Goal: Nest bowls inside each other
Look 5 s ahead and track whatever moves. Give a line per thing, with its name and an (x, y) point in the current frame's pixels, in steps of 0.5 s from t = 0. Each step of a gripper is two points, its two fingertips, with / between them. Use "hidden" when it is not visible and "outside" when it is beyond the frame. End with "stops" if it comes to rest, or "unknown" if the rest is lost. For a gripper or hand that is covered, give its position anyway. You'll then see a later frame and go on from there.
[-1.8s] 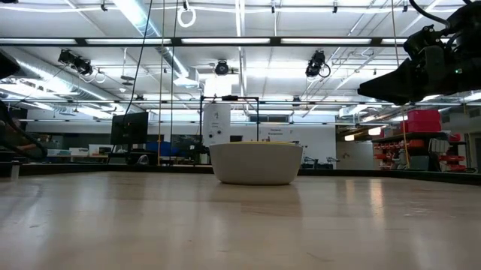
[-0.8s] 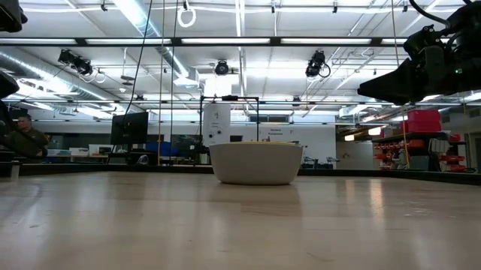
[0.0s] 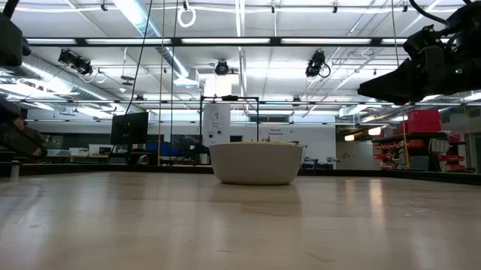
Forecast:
blue bowl: hidden (3, 161) (147, 69) (197, 64) (221, 75) (243, 73) (254, 105) (252, 117) (246, 124) (240, 128) (242, 142)
robot's left gripper: outside outside (171, 71)/(171, 71) (225, 58)/(225, 58) (230, 81)/(230, 81) (251, 76)/(251, 76) (263, 108)/(263, 108) (254, 125)/(254, 125) (252, 129)/(252, 129) (248, 130)/(248, 130) (250, 137)/(250, 137)

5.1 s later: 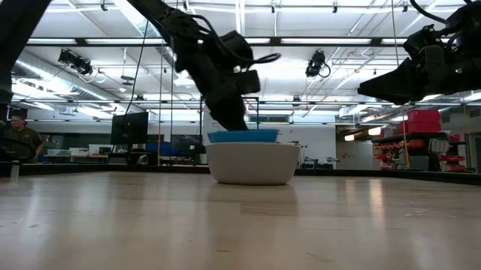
robot's left gripper: (251, 144)/(251, 144) (248, 144)/(248, 144) (245, 146)/(244, 145) (252, 144)/(248, 141) (260, 114)/(257, 110) (217, 43)/(210, 30) (149, 17)/(139, 1) (118, 18)/outside (130, 35)/(106, 14) (125, 66)/(99, 46) (125, 77)/(102, 61)
robot's right gripper: (360, 87)/(358, 91) (360, 89)/(358, 93) (360, 89)/(358, 93) (360, 89)/(358, 93) (360, 89)/(358, 93) (360, 89)/(358, 93) (359, 85)/(357, 89) (363, 85)/(359, 91) (366, 92)/(361, 99) (371, 93)/(364, 101) (373, 101)/(367, 109)

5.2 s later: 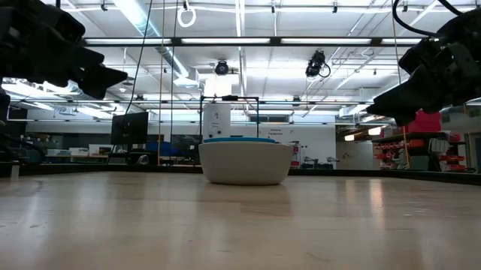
robot's left gripper: (126, 79)/(103, 63) (126, 81)/(104, 65) (126, 91)/(105, 75) (126, 91)/(105, 75) (126, 91)/(106, 75) (126, 89)/(105, 70) (124, 69)/(103, 50) (124, 72)/(102, 52) (124, 81)/(103, 63) stops
robot's right gripper: (374, 103)/(367, 111) (373, 102)/(366, 109) (376, 111)/(369, 117) (385, 78)/(375, 84) (389, 71)/(379, 77) (410, 63)/(393, 70) (406, 64)/(390, 71) (405, 64)/(390, 71) (404, 65)/(389, 71) (378, 74)/(372, 77) (382, 87)/(372, 91)

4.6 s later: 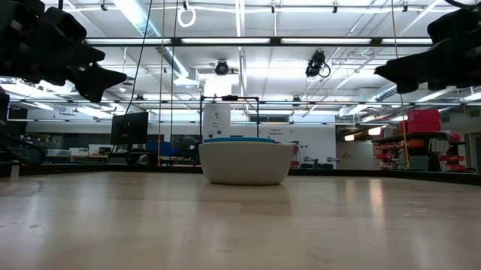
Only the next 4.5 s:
robot's left gripper: (124, 81)/(104, 62) (125, 81)/(104, 62) (125, 81)/(105, 62) (127, 81)/(110, 62) (130, 80)/(116, 63) stops
robot's right gripper: (385, 68)/(375, 72) (382, 96)/(372, 99) (385, 68)/(375, 72) (386, 68)/(376, 73) (385, 72)/(375, 76) stops

